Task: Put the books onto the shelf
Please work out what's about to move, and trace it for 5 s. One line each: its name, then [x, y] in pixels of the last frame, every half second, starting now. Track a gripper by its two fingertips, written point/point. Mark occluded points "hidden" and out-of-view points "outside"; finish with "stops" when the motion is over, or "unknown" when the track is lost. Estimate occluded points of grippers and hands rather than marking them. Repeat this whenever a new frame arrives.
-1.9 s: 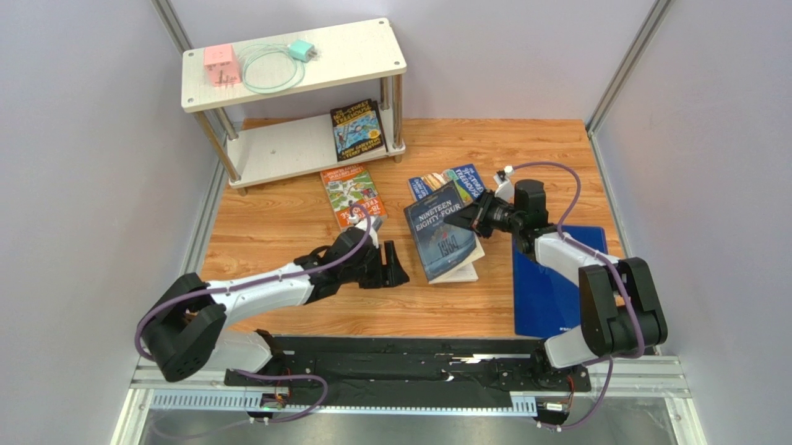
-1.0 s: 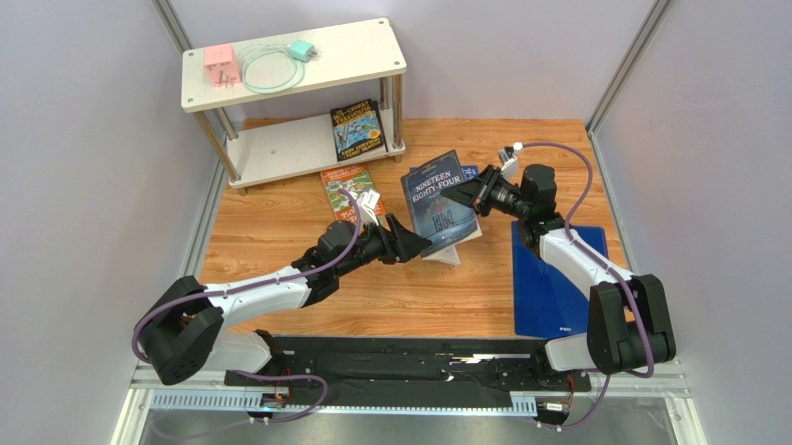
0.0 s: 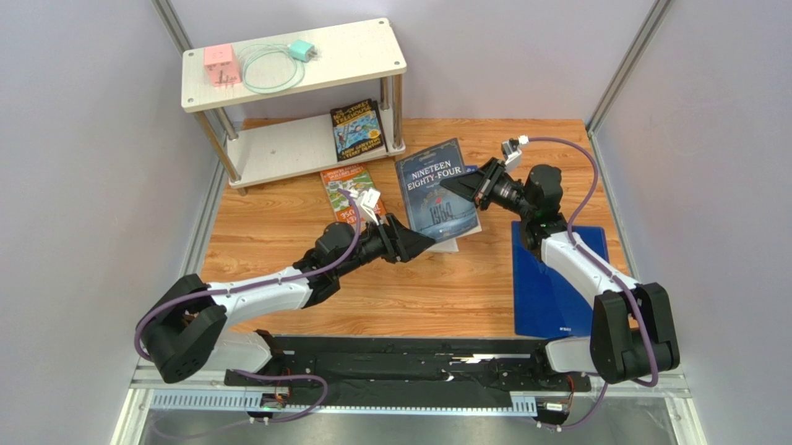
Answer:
dark Nineteen Eighty-Four book: [438, 193] [439, 190] [380, 182] [361, 165] [354, 130] [358, 107] [357, 105] [355, 110] [357, 125] stops
robot's left gripper: [422, 239]/[435, 240] [441, 231]/[442, 231] [383, 220]/[385, 219] [359, 202]/[360, 201] [354, 163]/[353, 161] [355, 134]/[354, 133] [353, 136]/[353, 134] [352, 133]/[352, 131] [350, 153]/[353, 138] [340, 158]/[349, 141] [323, 191]/[338, 176]
robot's right gripper: [441, 183]/[441, 183] [445, 180]/[445, 181] [438, 186]/[449, 199] [438, 190]/[450, 203] [437, 196]/[449, 209] [436, 202]/[449, 214] [436, 203]/[449, 216] [436, 204]/[449, 216] [436, 206]/[449, 218] [436, 209]/[449, 222] [436, 213]/[451, 225]

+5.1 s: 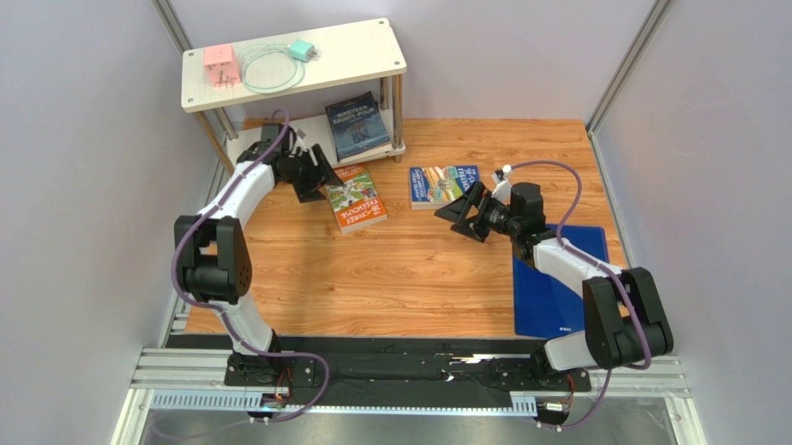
blue Treehouse book: [444, 187] [444, 187] [445, 185] [447, 184] [451, 181] [444, 178] [431, 175] [433, 183] [437, 190] stops
robot's left gripper: [328, 197]/[345, 185] [386, 189]/[386, 189] [398, 183]/[398, 183] [413, 201]/[413, 201] [445, 217]/[445, 217] [413, 180]/[413, 180] [406, 197]/[406, 197] [398, 204]/[398, 204] [391, 195]/[391, 195] [404, 177]/[404, 177] [401, 181]/[401, 181]
robot's right gripper: [436, 212]/[451, 226] [452, 203]/[463, 225] [453, 186]/[462, 209] [460, 177]/[470, 199] [458, 170]/[469, 192] [457, 174]/[467, 189] [445, 180]/[445, 180] [452, 195]/[452, 195] [465, 238]/[465, 238] [473, 198]/[483, 200] [466, 188]/[489, 193]

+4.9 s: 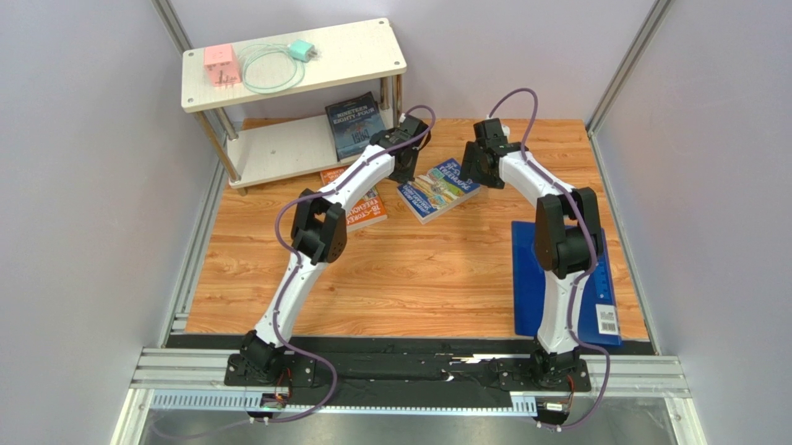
blue Treehouse book: [439, 190] [437, 192] [441, 207] [435, 215] [429, 216] [424, 218] [411, 204] [397, 176] [386, 170] [383, 165] [386, 160]
robot's left gripper: [401, 182]/[401, 182] [404, 188]/[404, 188] [415, 222]/[415, 222] [410, 241]/[410, 241] [402, 237]/[402, 237] [396, 234]/[400, 234] [368, 225]/[400, 226] [362, 224]/[387, 224] [373, 217]/[387, 217] [373, 212]/[381, 212] [373, 207]/[379, 206]
robot's right gripper: [467, 180]/[490, 185] [459, 198]/[482, 205] [443, 197]/[464, 204] [435, 206]/[452, 212] [429, 209]/[441, 213] [431, 215]/[433, 216] [420, 201]/[422, 202] [404, 178]/[405, 178] [395, 175]/[396, 175] [394, 166]/[395, 166] [395, 163]/[396, 163]

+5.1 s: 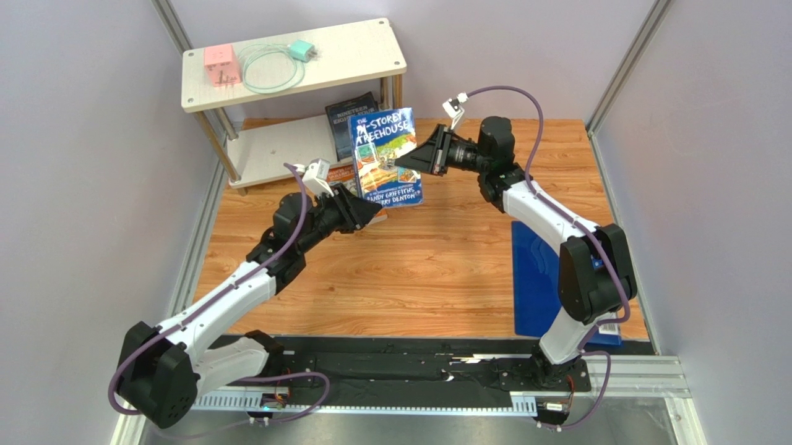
blue Treehouse book: [386, 159] [386, 161] [362, 161] [362, 149] [359, 123] [358, 106] [356, 117] [356, 121] stops
robot's left gripper: [373, 206]/[380, 205] [375, 194]/[379, 193] [362, 192]/[365, 189] [358, 175]/[359, 171] [355, 151]/[355, 148] [351, 126]/[351, 122] [352, 139]/[353, 135] [348, 144]/[354, 124] [331, 152]/[346, 132] [322, 186]/[346, 172] [328, 228]/[347, 220]
robot's right gripper: [396, 162]/[397, 163] [396, 164]/[397, 165] [396, 172]/[410, 177] [401, 178]/[416, 183] [402, 182]/[417, 187] [403, 188]/[419, 193] [406, 192]/[421, 197] [407, 195]/[422, 201] [407, 196]/[421, 202] [406, 199]/[421, 206] [388, 207]/[404, 215]

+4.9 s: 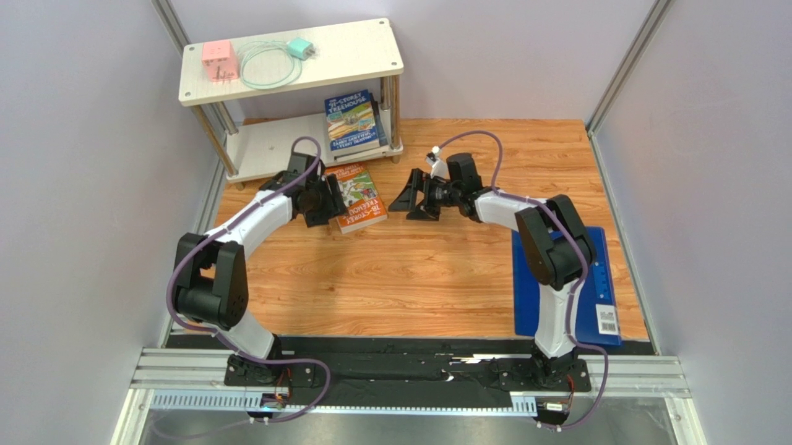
orange Treehouse book: [354, 198] [355, 198] [370, 191] [368, 187] [371, 188] [375, 190] [373, 193] [385, 217] [413, 270] [427, 282] [428, 282]
robot's left gripper: [328, 222]/[347, 214] [341, 224]/[348, 221] [366, 216]/[366, 216] [401, 228]/[401, 228] [368, 218]/[376, 216] [347, 210]/[361, 205] [353, 207]/[365, 201] [361, 226]/[372, 223] [382, 278]/[398, 277] [373, 287]/[373, 287] [395, 325]/[395, 325]
robot's right gripper: [390, 208]/[407, 215] [382, 200]/[399, 208] [363, 220]/[380, 225] [397, 224]/[419, 228] [403, 191]/[424, 195] [396, 176]/[411, 178] [394, 189]/[396, 189] [402, 223]/[403, 223] [411, 274]/[412, 274] [416, 213]/[431, 212] [431, 226]/[449, 226]

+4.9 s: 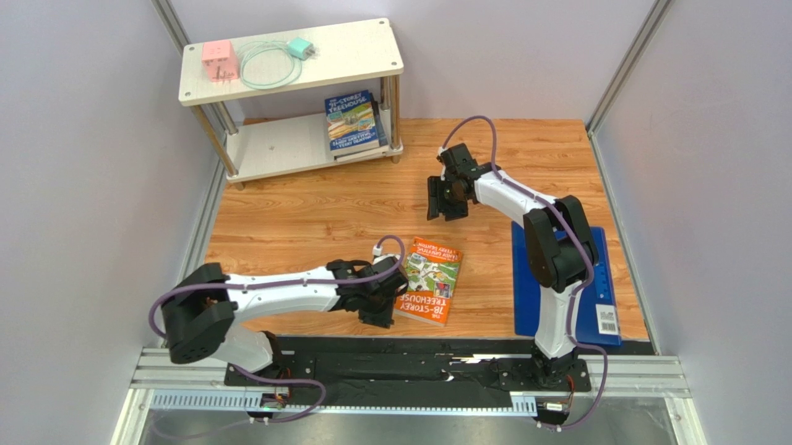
orange Treehouse book: [427, 282] [431, 283] [420, 272] [406, 266] [406, 269] [407, 269] [413, 264] [412, 262] [406, 258] [401, 253] [398, 250]
robot's left gripper: [389, 325]/[389, 325] [410, 322]/[410, 322] [374, 287]/[374, 287] [392, 204]/[392, 204] [354, 245]/[354, 245] [373, 298]/[373, 298] [394, 287]/[394, 287] [373, 267]/[373, 267] [373, 263]/[373, 263] stops
robot's right gripper: [430, 219]/[446, 219] [434, 243]/[458, 244] [427, 249]/[458, 251] [420, 277]/[451, 277] [425, 243]/[456, 243] [418, 233]/[447, 232] [420, 260]/[448, 260] [415, 254]/[440, 255] [407, 253]/[429, 256] [402, 247]/[422, 250] [400, 244]/[415, 247]

